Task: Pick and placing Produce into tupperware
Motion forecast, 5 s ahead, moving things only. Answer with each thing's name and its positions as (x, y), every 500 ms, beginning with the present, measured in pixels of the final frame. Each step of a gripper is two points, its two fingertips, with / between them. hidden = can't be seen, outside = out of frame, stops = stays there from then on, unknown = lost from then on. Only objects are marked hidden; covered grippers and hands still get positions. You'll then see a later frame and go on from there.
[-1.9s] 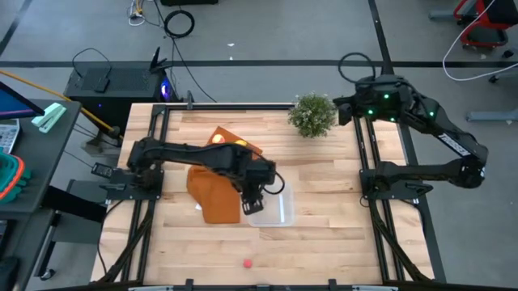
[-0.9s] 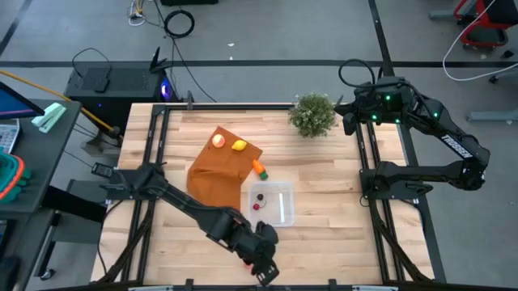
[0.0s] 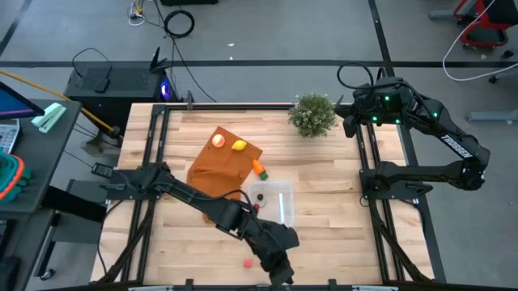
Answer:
robot's left gripper: (293, 283)/(293, 284) (276, 274)/(276, 274) (256, 260)/(257, 260) (243, 259)/(249, 264) (246, 261)/(257, 270) (247, 262)/(259, 272) (250, 265)/(261, 275) (252, 266)/(259, 273) (257, 263)/(263, 269) (269, 246)/(275, 253) (285, 229)/(289, 235)

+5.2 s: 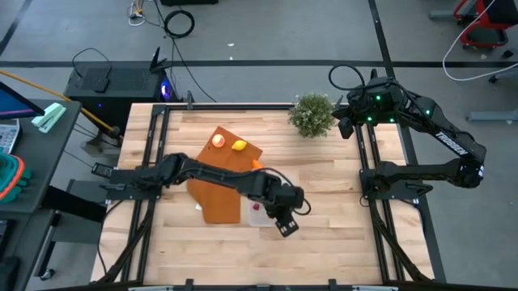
robot's left gripper: (284, 219)/(288, 225) (262, 204)/(264, 212) (263, 205)/(263, 213) (261, 204)/(261, 212) (262, 205)/(263, 213) (265, 206)/(265, 214) (265, 207)/(266, 214) (265, 207)/(266, 215) (265, 207)/(265, 216) (275, 203)/(275, 210) (260, 175)/(262, 182)

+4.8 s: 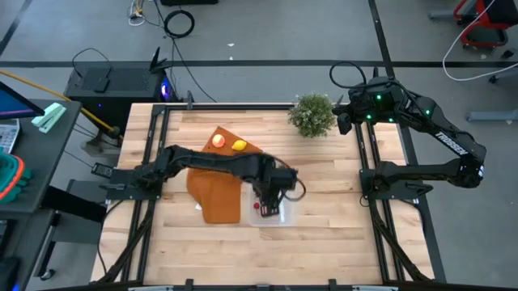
robot's left gripper: (272, 192)/(273, 199) (253, 145)/(256, 150) (237, 113)/(239, 115) (220, 98)/(221, 99) (209, 91)/(210, 92) (195, 42)/(195, 43) (193, 38)/(193, 39) (210, 100)/(211, 100) (205, 125)/(205, 126) (198, 140)/(198, 141) (197, 141)/(197, 142)
robot's right gripper: (332, 111)/(332, 111) (332, 111)/(332, 111) (332, 111)/(332, 111) (313, 112)/(313, 112) (267, 124)/(267, 124) (251, 107)/(252, 107) (251, 106)/(251, 106) (251, 118)/(251, 118) (241, 137)/(245, 133) (245, 138)/(250, 132) (241, 153)/(247, 147)

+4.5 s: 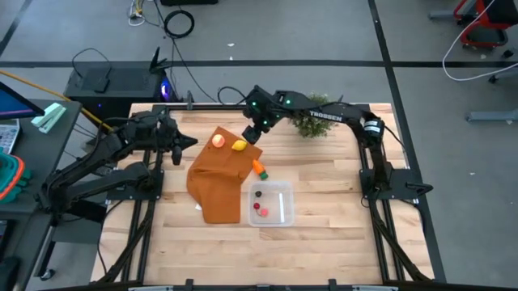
orange toy carrot: (260, 169) (260, 169) (260, 169) (260, 169) (262, 169) (263, 169) (263, 169) (261, 168) (257, 161) (255, 159) (260, 171)
robot's right gripper: (245, 138)/(250, 132) (241, 153)/(247, 147) (249, 160)/(256, 154) (251, 166)/(259, 159) (257, 170)/(266, 163) (257, 172)/(265, 165) (260, 178)/(268, 172) (261, 177)/(266, 173) (254, 167)/(259, 163) (255, 165)/(260, 161) (263, 193)/(268, 187)

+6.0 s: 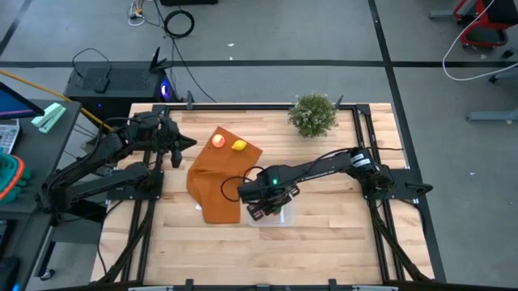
orange toy carrot: (273, 204) (273, 206) (275, 207) (275, 208) (275, 208) (276, 209) (277, 210) (280, 211) stops
robot's right gripper: (270, 211)/(276, 206) (270, 213)/(277, 210) (271, 214)/(279, 213) (271, 213)/(278, 211) (269, 212)/(276, 211) (270, 215)/(277, 214) (268, 216)/(279, 214) (269, 209)/(280, 208) (274, 195)/(284, 194) (267, 167)/(275, 165) (273, 154)/(280, 151)

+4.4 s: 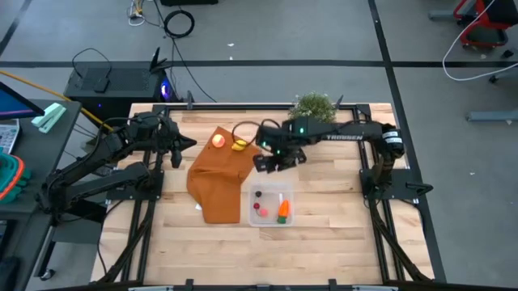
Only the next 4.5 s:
robot's left gripper: (197, 142)/(197, 142) (197, 142)/(197, 142) (198, 139)/(198, 140) (198, 138)/(198, 138) (198, 138)/(198, 138) (198, 138)/(198, 138) (198, 138)/(198, 138) (198, 139)/(198, 139) (205, 136)/(205, 137) (211, 126)/(212, 128)
robot's right gripper: (268, 173)/(276, 171) (272, 156)/(279, 154) (269, 142)/(276, 139) (255, 125)/(259, 121) (253, 131)/(256, 124) (228, 126)/(229, 119) (224, 139)/(226, 132) (230, 137)/(232, 130) (266, 141)/(269, 133) (284, 134)/(288, 126)

